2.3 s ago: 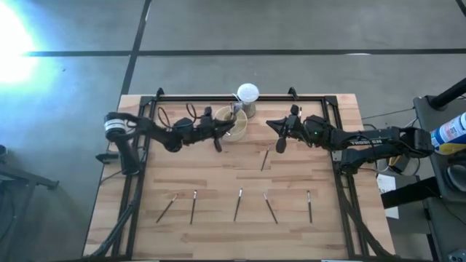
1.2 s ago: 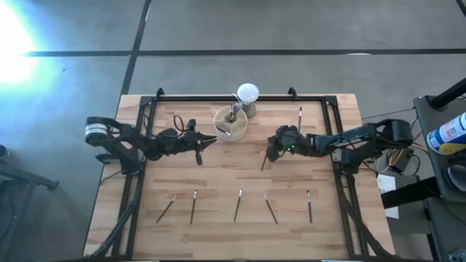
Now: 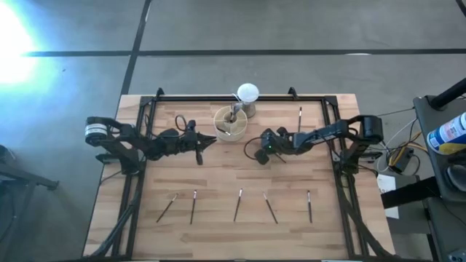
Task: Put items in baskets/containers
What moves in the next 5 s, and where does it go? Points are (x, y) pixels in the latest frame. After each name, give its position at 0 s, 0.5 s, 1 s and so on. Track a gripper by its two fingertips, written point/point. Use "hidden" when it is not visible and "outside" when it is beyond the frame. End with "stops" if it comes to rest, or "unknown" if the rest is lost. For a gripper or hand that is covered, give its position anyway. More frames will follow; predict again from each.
thin black makeup brush: (276, 154) (268, 154) (260, 154) (252, 158) (248, 163) (246, 161) (238, 146) (226, 126) (222, 124) stops
robot's left gripper: (216, 138)/(217, 140) (231, 148)/(231, 151) (243, 155)/(243, 159) (248, 159)/(248, 163) (249, 161)/(249, 165) (249, 161)/(249, 162) (241, 145)/(241, 145) (227, 123)/(227, 123) (222, 120)/(222, 120) (219, 119)/(222, 122) (220, 121)/(222, 125)
robot's right gripper: (263, 146)/(263, 146) (256, 148)/(256, 148) (254, 148)/(254, 148) (250, 156)/(250, 156) (243, 158)/(243, 158) (243, 159)/(243, 158) (243, 156)/(244, 153) stops

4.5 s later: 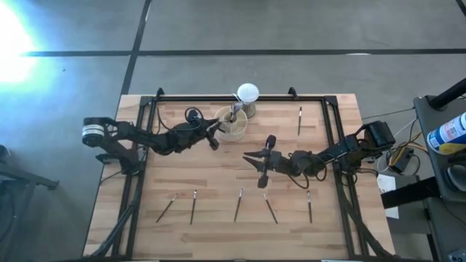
robot's left gripper: (219, 119)/(222, 122) (220, 121)/(222, 125) (222, 128)/(224, 131) (222, 128)/(224, 132) (228, 148)/(228, 148) stops
robot's right gripper: (243, 157)/(244, 154) (243, 157)/(244, 154) (243, 157)/(244, 154) (243, 157)/(243, 155) (246, 153)/(246, 151) (271, 152)/(271, 152) (287, 176)/(287, 176) (305, 190)/(305, 190) (309, 195)/(309, 194) (319, 205)/(322, 201) (323, 202)/(323, 202)

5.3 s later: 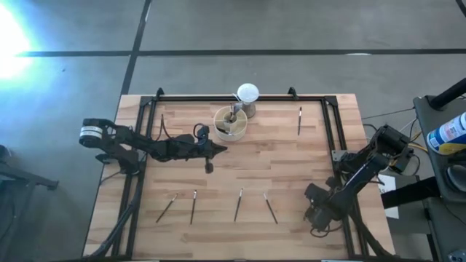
thin black makeup brush: hidden (304, 207) hidden hidden hidden hidden (261, 172) (253, 161) (250, 159) (250, 159) (248, 156)
robot's left gripper: (227, 148)/(227, 148) (227, 148)/(227, 148) (227, 148)/(227, 148) (227, 149)/(227, 149) (227, 148)/(227, 148) (227, 142)/(228, 148) (237, 155)/(237, 162) (249, 155)/(248, 163) (252, 156)/(252, 164) (254, 160)/(253, 165) (250, 156)/(250, 157)
robot's right gripper: (317, 197)/(317, 197) (310, 191)/(310, 191) (300, 199)/(304, 195) (295, 200)/(299, 196) (296, 199)/(296, 199) (285, 189)/(285, 189) (259, 169)/(259, 169) (253, 161)/(253, 161) (249, 159)/(249, 159) (249, 159)/(249, 159) (249, 156)/(249, 152)

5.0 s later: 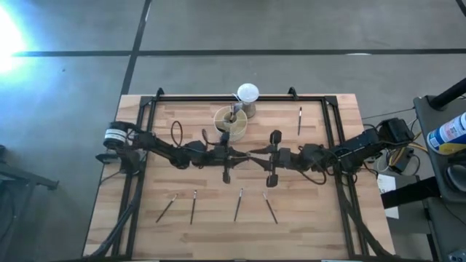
thin black makeup brush: (248, 156) (231, 142) (224, 127) (226, 127) (225, 127) (225, 130) stops
robot's left gripper: (250, 156)/(250, 157) (232, 141)/(233, 142) (225, 125)/(225, 125) (226, 122)/(226, 123) (226, 124)/(227, 125) (224, 124)/(225, 126) (223, 123)/(225, 127) (226, 128)/(227, 131) (227, 129)/(230, 134) (223, 141)/(224, 144) (205, 165)/(206, 168)
robot's right gripper: (249, 156)/(249, 152) (250, 152)/(250, 150) (249, 151)/(249, 151) (249, 151)/(249, 151) (249, 151)/(249, 151) (249, 151)/(249, 151) (249, 151)/(249, 151) (249, 152)/(249, 152) (249, 150)/(249, 150) (255, 138)/(255, 138) (256, 138)/(256, 138)

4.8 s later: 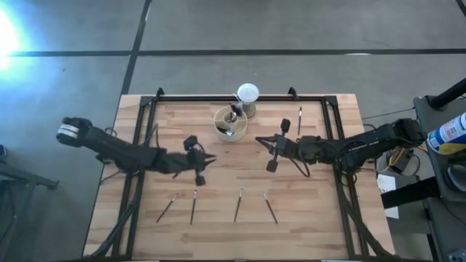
thin black makeup brush: (193, 207) (193, 207) (190, 206) (186, 205) (183, 205) hidden (222, 167) (225, 159) stops
robot's left gripper: (216, 156)/(217, 158) (196, 180)/(199, 184) (192, 187)/(197, 192) (193, 189)/(198, 193) (194, 190)/(194, 190) (206, 170)/(206, 170) (225, 161)/(225, 161) (224, 148)/(224, 148) stops
robot's right gripper: (256, 138)/(256, 138) (256, 138)/(256, 138) (256, 139)/(256, 139) (256, 140)/(256, 140) (256, 140)/(256, 140) (256, 140)/(256, 140) (255, 147)/(255, 147) (245, 156)/(246, 152) (227, 159)/(228, 151) (221, 157)/(222, 151) (222, 154)/(222, 154)

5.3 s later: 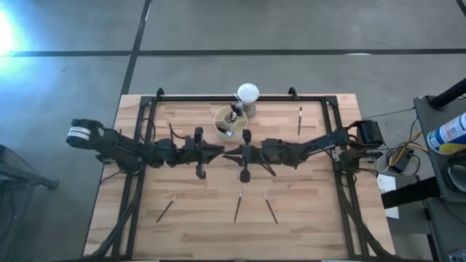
thin black makeup brush: (224, 155) (248, 139) (257, 128) (256, 118) (240, 113) (237, 112) stops
robot's left gripper: (224, 147)/(224, 149) (223, 146)/(224, 150) (218, 143)/(219, 147) (211, 140)/(211, 140) (210, 141)/(210, 141) (210, 143)/(210, 143) (212, 139)/(212, 139) (213, 157)/(213, 158) (202, 171)/(204, 176) (187, 186)/(190, 192) (174, 191)/(178, 196)
robot's right gripper: (223, 154)/(223, 154) (248, 136)/(248, 136) (268, 124)/(268, 123) (251, 111)/(251, 111) (241, 108)/(242, 108) (242, 109)/(243, 107) (246, 107)/(246, 107) (258, 114)/(258, 114) (264, 115)/(264, 115) stops

